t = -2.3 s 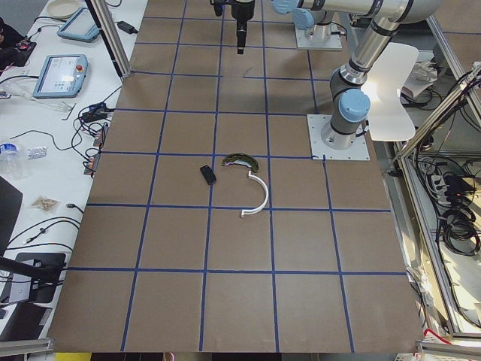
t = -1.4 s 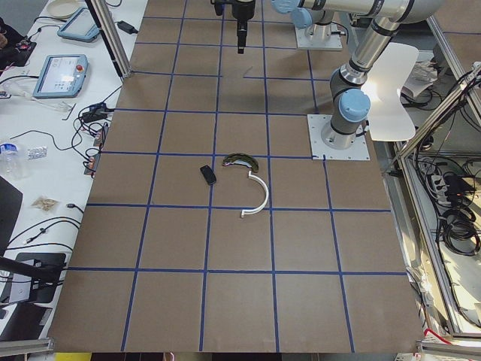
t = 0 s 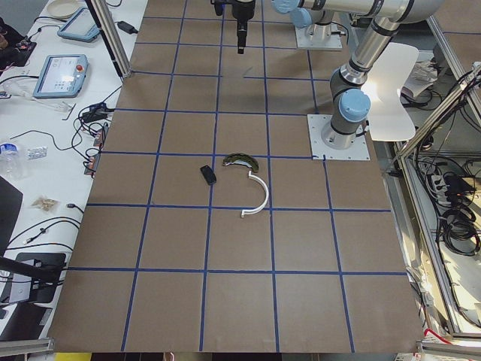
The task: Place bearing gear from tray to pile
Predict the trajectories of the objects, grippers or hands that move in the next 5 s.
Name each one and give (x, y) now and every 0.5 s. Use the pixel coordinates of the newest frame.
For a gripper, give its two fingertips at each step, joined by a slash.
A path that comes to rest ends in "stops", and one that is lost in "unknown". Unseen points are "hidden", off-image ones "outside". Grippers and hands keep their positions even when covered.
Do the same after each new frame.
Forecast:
robot's right gripper: outside outside outside outside (222, 4)/(221, 2) (222, 32)/(221, 30) (228, 57)/(227, 55) (237, 78)/(237, 76) (241, 85)/(240, 82) (232, 77)/(230, 70) (221, 42)/(220, 33)

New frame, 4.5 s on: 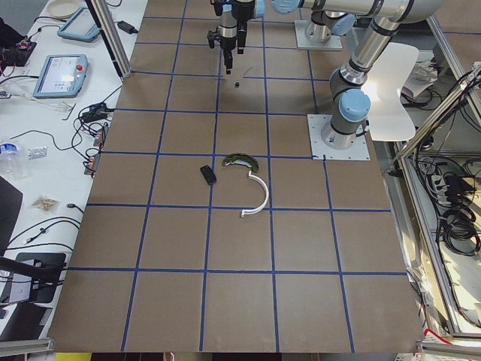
small black bearing gear: (237, 84) hidden hidden hidden hidden hidden hidden hidden (227, 92) (226, 120) (225, 147)
robot's left gripper: (240, 55)/(241, 40) (239, 59)/(239, 44) (236, 82)/(235, 68) (238, 90)/(237, 77) (239, 92)/(238, 79) (239, 92)/(237, 80) (238, 91)/(236, 83) (233, 86)/(233, 83) (224, 91)/(225, 88) (223, 115)/(223, 111) (226, 148)/(227, 144)
robot's right gripper: (232, 77)/(230, 69) (221, 42)/(220, 32) (224, 6)/outside outside outside outside outside outside outside outside outside

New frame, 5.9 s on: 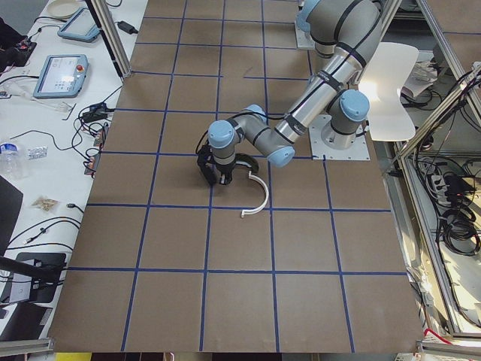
small black bearing gear: hidden hidden hidden hidden (236, 76) (237, 81) (238, 86) stops
robot's left gripper: (227, 181)/(229, 177) (226, 186)/(230, 172) (222, 164)/(228, 145) (226, 121)/(229, 102) (233, 73)/(233, 57) (235, 49)/(237, 34) (233, 48)/(235, 34) (232, 53)/(234, 38) (229, 74)/(231, 60) (237, 90)/(237, 77) (241, 91)/(239, 78)
robot's right gripper: outside outside (219, 30)/(219, 28) (227, 62)/(227, 60) (239, 79)/(239, 76) (241, 86)/(242, 83) (235, 80)/(236, 71) (228, 48)/(230, 38) (235, 18)/(236, 8) outside outside

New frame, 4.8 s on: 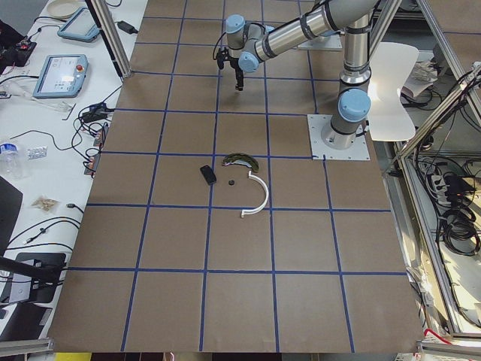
small black bearing gear: (238, 86) hidden hidden hidden hidden (220, 89) (220, 116) (220, 149) (223, 166) (225, 181) (228, 194)
robot's left gripper: (241, 91)/(240, 79) (239, 92)/(237, 79) (238, 94)/(236, 83) (238, 91)/(238, 87) (235, 88)/(235, 84) (223, 91)/(223, 87) (219, 110)/(219, 105) (222, 147)/(223, 141) (224, 183)/(226, 177) (225, 191)/(227, 185) (224, 189)/(229, 172)

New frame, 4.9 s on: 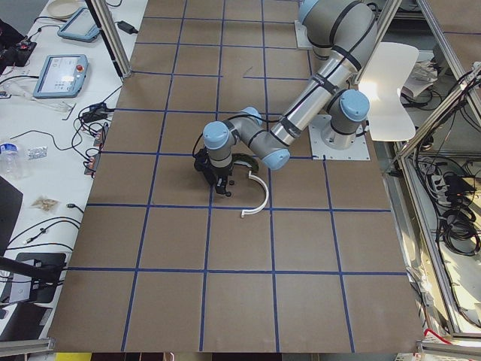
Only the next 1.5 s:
robot's left gripper: (224, 192)/(229, 176) (220, 154)/(225, 135) (226, 98)/(228, 81) (234, 57)/(233, 42)

